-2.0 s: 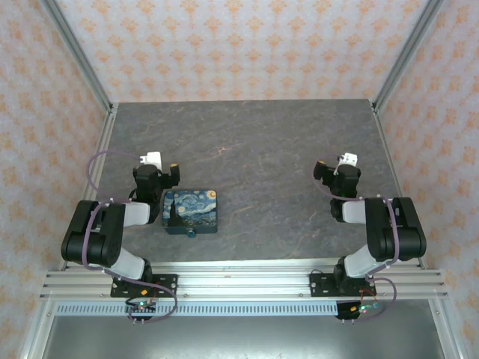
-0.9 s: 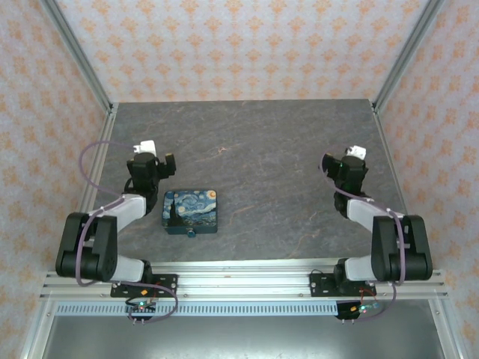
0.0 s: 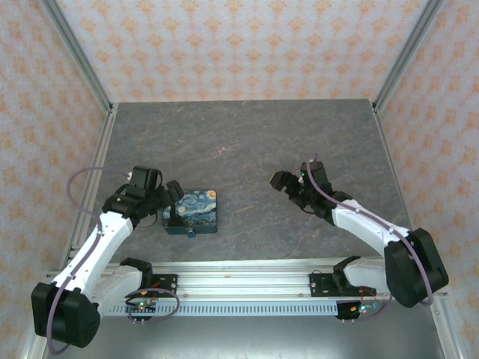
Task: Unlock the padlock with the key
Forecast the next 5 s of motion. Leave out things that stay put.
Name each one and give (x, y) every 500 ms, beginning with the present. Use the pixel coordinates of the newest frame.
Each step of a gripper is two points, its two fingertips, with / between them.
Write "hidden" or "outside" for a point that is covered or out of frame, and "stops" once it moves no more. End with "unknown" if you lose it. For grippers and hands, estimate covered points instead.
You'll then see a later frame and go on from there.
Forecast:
robot's left gripper: (152, 204)/(176, 191) (158, 217)/(181, 204) (156, 213)/(178, 197) stops
robot's right gripper: (274, 180)/(289, 191) (248, 187)/(262, 195) (226, 151)/(235, 153) (223, 152)/(232, 150) (218, 150)/(226, 147) (219, 150)/(221, 149) (221, 150)/(221, 150) (224, 144)/(226, 144) (216, 144)/(228, 143) (215, 148)/(227, 147) (217, 148)/(224, 147)

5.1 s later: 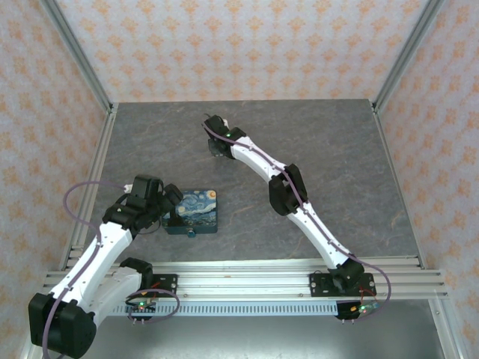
robot's left gripper: (154, 212)/(175, 195) (153, 206)/(174, 188) (166, 183)/(186, 164) (188, 176)/(208, 159) (225, 169)/(244, 154) (251, 170)/(263, 161) (261, 174)/(269, 167) (264, 173)/(269, 169) (268, 172)/(268, 171) (269, 170)/(269, 170) (264, 172)/(271, 166)
robot's right gripper: (217, 148)/(223, 147) (218, 148)/(218, 148) (227, 121)/(227, 121) (257, 149)/(257, 149) (272, 172)/(272, 172) (270, 180)/(270, 180) stops

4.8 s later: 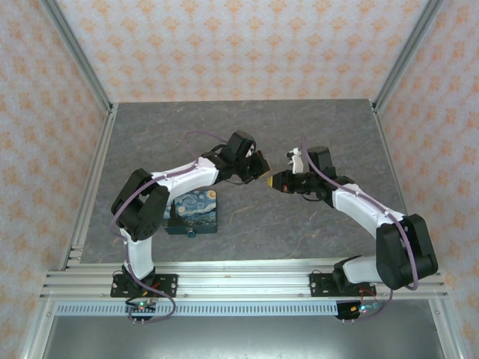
small key on ring: (267, 181) (267, 182) (268, 182) (268, 180) (267, 169) (271, 147) (271, 147) (270, 152) (270, 158) (269, 164) (268, 166)
robot's left gripper: (269, 170)/(269, 170) (264, 172)/(271, 167) (271, 177)/(273, 175) (270, 174)/(270, 174) (269, 156)/(269, 156) (271, 136)/(271, 136) (271, 135)/(271, 134) (271, 135)/(271, 135) (261, 145)/(268, 135) (248, 149)/(259, 139) (252, 158)/(261, 152)
robot's right gripper: (270, 182)/(270, 182) (270, 182)/(270, 182) (270, 183)/(270, 183) (271, 179)/(277, 181) (281, 158)/(286, 166) (274, 140)/(275, 148) (273, 139)/(273, 142) (271, 141)/(271, 141) (270, 149)/(270, 149) (270, 160)/(270, 160) (268, 159)/(268, 159)

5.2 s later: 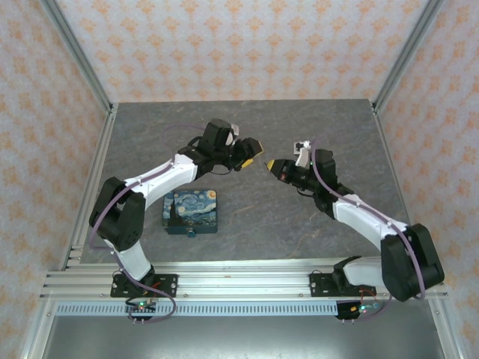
small key on ring: (266, 166) hidden hidden hidden hidden (270, 165) (267, 155) (260, 144) (258, 138) (258, 135) (258, 133)
robot's left gripper: (252, 159)/(262, 151) (255, 155)/(263, 146) (267, 166)/(274, 159) (270, 168)/(273, 164) (272, 165)/(272, 165) (271, 162)/(271, 162) (269, 140)/(269, 140) (257, 134)/(257, 134) (254, 120)/(254, 120) stops
robot's right gripper: (269, 164)/(269, 164) (275, 166)/(275, 166) (272, 166)/(272, 166) (272, 167)/(272, 167) (272, 167)/(272, 167) (275, 161)/(286, 161) (281, 140)/(285, 150) (278, 126)/(277, 138) (271, 117)/(269, 127) (262, 121)/(260, 128) (260, 129)/(259, 135)

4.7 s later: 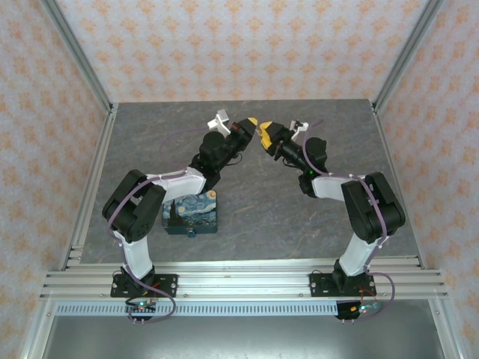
robot's right gripper: (261, 125)/(260, 132) (260, 130)/(259, 135) (259, 131)/(259, 134) (266, 129)/(265, 137) (265, 124)/(264, 130) (262, 127)/(261, 132) (261, 132)/(260, 136) stops

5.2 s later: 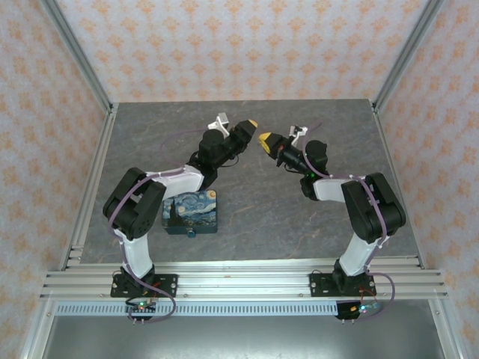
small key on ring: (259, 141) (261, 150) (266, 156) (267, 155) (268, 154) (264, 153) (260, 152) stops
Starry Night box with padlock: (190, 212) (190, 212) (190, 212) (200, 209) (210, 207) (223, 202) (235, 196) (245, 192) stops
robot's left gripper: (252, 129)/(255, 124) (225, 139)/(236, 127) (166, 205)/(187, 191) (157, 221)/(179, 207) (185, 221)/(203, 207) (214, 205)/(231, 192) (212, 178)/(228, 166) (243, 152)/(249, 146) (249, 146)/(253, 140) (253, 145)/(255, 143) (254, 144)/(254, 144)
robot's right gripper: (261, 137)/(261, 137) (264, 148)/(264, 148) (269, 155)/(269, 155) (271, 154)/(271, 154) (272, 153)/(272, 153) (272, 151)/(272, 151) (271, 148)/(271, 148) (261, 150)/(261, 150) stops

